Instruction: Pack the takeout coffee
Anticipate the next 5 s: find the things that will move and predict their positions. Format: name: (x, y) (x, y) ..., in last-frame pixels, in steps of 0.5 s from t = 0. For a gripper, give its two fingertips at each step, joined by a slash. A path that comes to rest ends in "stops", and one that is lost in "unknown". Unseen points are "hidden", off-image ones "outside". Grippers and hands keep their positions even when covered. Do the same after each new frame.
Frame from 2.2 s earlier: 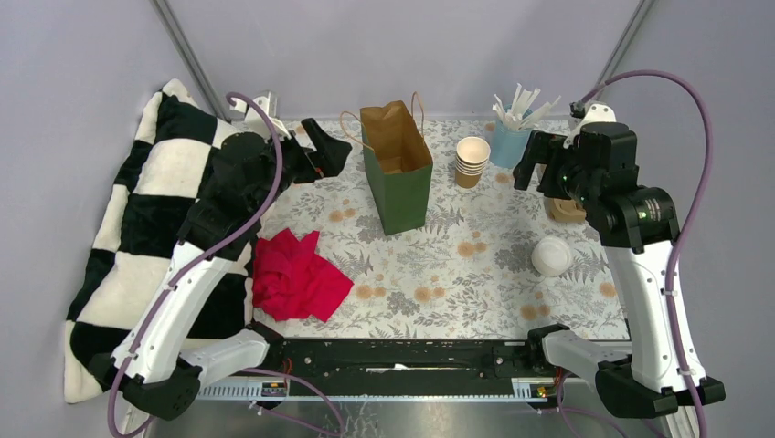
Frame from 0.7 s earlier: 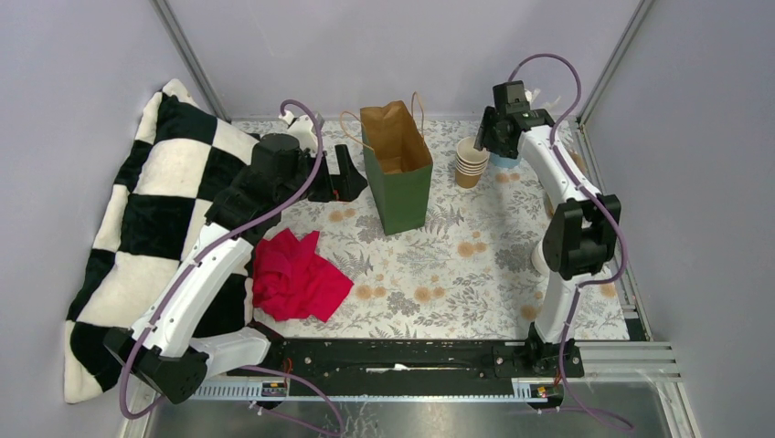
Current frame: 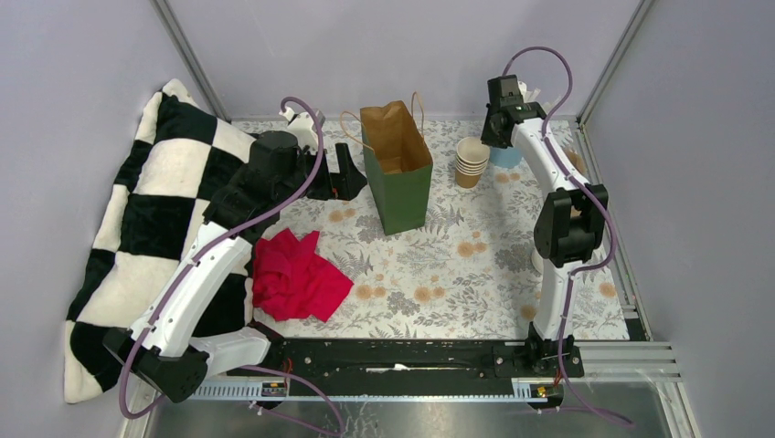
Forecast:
brown paper cup: (471, 159) (470, 155) (472, 157) (474, 159) (470, 174) (455, 224) (439, 273) (435, 279) stops
robot's left gripper: (332, 177)/(366, 179) (332, 177)/(366, 180) (332, 177)/(366, 180) (332, 177)/(366, 180) (334, 177)/(367, 181) (342, 177)/(374, 178) (353, 208)/(381, 200) (353, 220)/(378, 207) (352, 221)/(377, 209) (352, 210)/(381, 205) (352, 211)/(382, 210)
robot's right gripper: (489, 144)/(493, 144) (489, 147)/(489, 147) (489, 148)/(490, 148) (492, 149)/(492, 149) (499, 144)/(499, 144) (512, 150)/(512, 150) (457, 261)/(457, 261) (451, 266)/(451, 266) (468, 235)/(487, 234) (538, 234)/(556, 242) (537, 243)/(543, 245)

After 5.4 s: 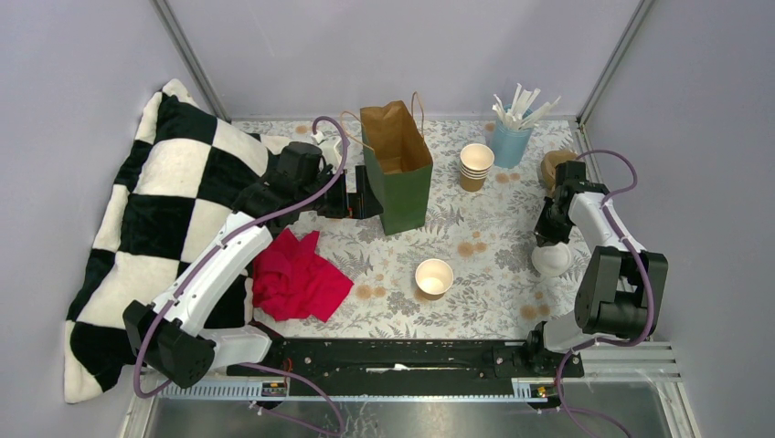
white plastic lid: (552, 255) (540, 242) (466, 220) (465, 218) (475, 227) (482, 231) (485, 234) (486, 233) (462, 204) (419, 153) (391, 136)
robot's left gripper: (353, 208)/(382, 209) (353, 208)/(383, 208) (417, 218)/(446, 223) (432, 209)/(464, 217) (457, 208)/(476, 216) (467, 217)/(473, 220) (470, 216)/(473, 218) (471, 215)/(471, 215) (451, 203)/(451, 203) (397, 155)/(397, 155) (389, 134)/(389, 134)
robot's right gripper: (540, 244)/(540, 244) (545, 218)/(545, 218) (454, 204)/(454, 204) (458, 195)/(458, 195) (477, 202)/(477, 202) (482, 208)/(482, 208) (483, 209)/(483, 209) (484, 208)/(484, 208) (473, 165)/(498, 190) (456, 156)/(471, 156) (423, 143)/(417, 147)

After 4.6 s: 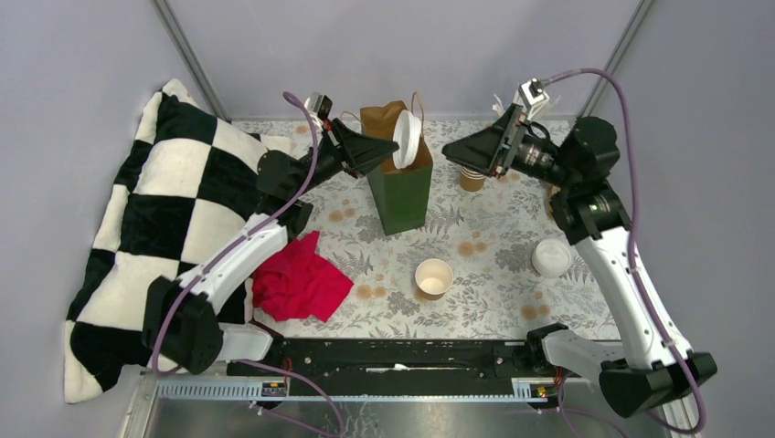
white plastic lid: (407, 139) (385, 134) (391, 134) (394, 134) (394, 136) (395, 137) (396, 139) (396, 140) (396, 142) (397, 142) (405, 165)
robot's left gripper: (397, 142)/(397, 142) (388, 136)/(388, 136) (392, 136)/(392, 136) (395, 136)/(395, 136) (395, 138)/(395, 138) (396, 140)/(396, 140) (397, 143)/(397, 143) (397, 143)/(397, 143) (399, 145)/(399, 145) (399, 145)/(399, 145) (393, 164)/(384, 153)
robot's right gripper: (443, 148)/(447, 154) (415, 143)/(409, 144) (400, 139)/(397, 140) (395, 139)/(395, 141) (395, 137)/(396, 141) (396, 138)/(398, 142) (398, 138)/(400, 142) (398, 137)/(399, 142) (396, 139)/(401, 143) (396, 140)/(401, 144) (400, 151)/(409, 154)

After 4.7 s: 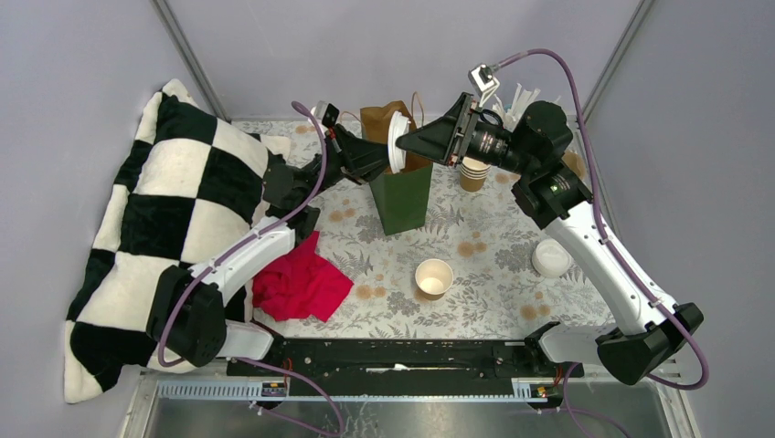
white plastic lid: (397, 142) (412, 187) (427, 233) (441, 273) (438, 273) (434, 273) stops
robot's left gripper: (400, 148)/(397, 145) (373, 180)/(372, 165) (368, 219)/(380, 203) (368, 228)/(382, 212) (369, 229)/(382, 213) (371, 232)/(386, 216) (374, 236)/(389, 221) (373, 238)/(389, 222) (373, 241)/(390, 226) (399, 275)/(416, 268) (409, 279)/(422, 273)
robot's right gripper: (396, 141)/(401, 145) (414, 180)/(433, 180) (422, 263)/(449, 252) (430, 276)/(457, 264) (421, 274)/(448, 261) (423, 276)/(451, 262) (421, 279)/(448, 265) (420, 281)/(448, 266) (415, 274)/(446, 259) (453, 264)/(473, 270) (447, 260)/(458, 267)

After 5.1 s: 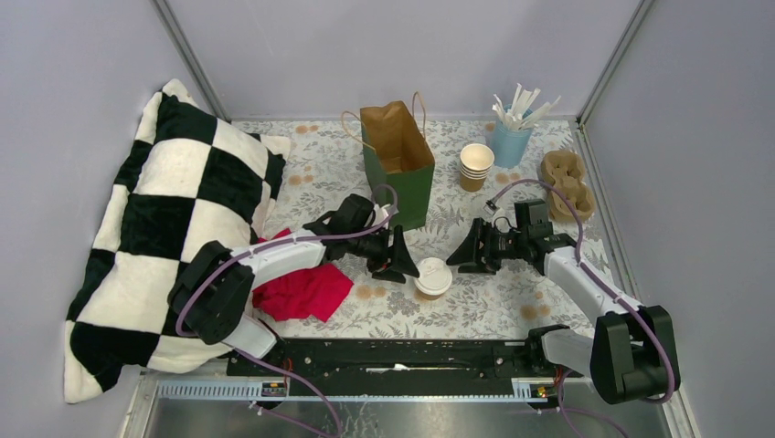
robot's right gripper: (447, 261)/(458, 268) (450, 267)/(457, 272) (448, 265)/(456, 271) (448, 267)/(454, 272) (458, 253)/(464, 261) (456, 269)/(460, 274) (453, 274)/(456, 278) (455, 274)/(461, 280) stops

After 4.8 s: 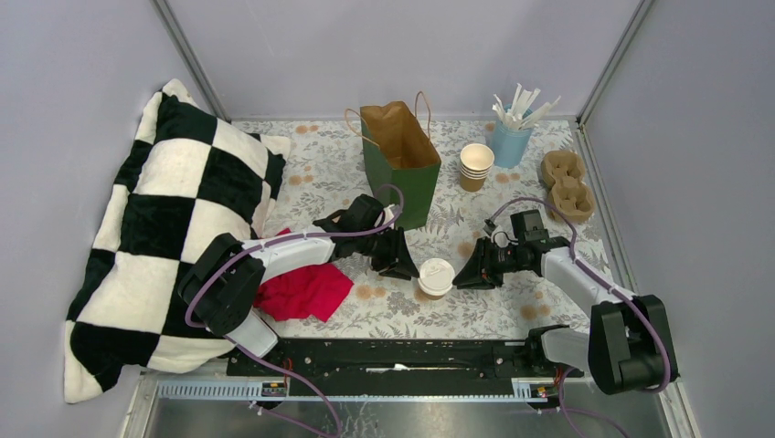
brown paper cup: (435, 279) (435, 280) (435, 281) (435, 281) (435, 281) (435, 281) (435, 281) (441, 276) (469, 251) (519, 208) (520, 193)
white plastic lid: (436, 276) (436, 277) (436, 278) (436, 278) (436, 278) (436, 278) (437, 278) (443, 274) (470, 249) (521, 203) (522, 187)
robot's left gripper: (412, 277)/(418, 275) (410, 274)/(418, 272) (399, 269)/(412, 266) (375, 265)/(397, 262) (371, 263)/(395, 260) (371, 262)/(395, 259) (371, 262)/(395, 259) (372, 261)/(396, 259) (372, 255)/(396, 253) (367, 217)/(395, 221) (360, 210)/(388, 219)
robot's right gripper: (454, 282)/(457, 285) (458, 262)/(467, 267) (432, 269)/(461, 262) (419, 283)/(449, 265) (422, 283)/(451, 265) (421, 284)/(449, 267) (421, 284)/(449, 268) (424, 281)/(451, 267) (457, 248)/(486, 242) (509, 200)/(538, 205) (509, 183)/(537, 189)

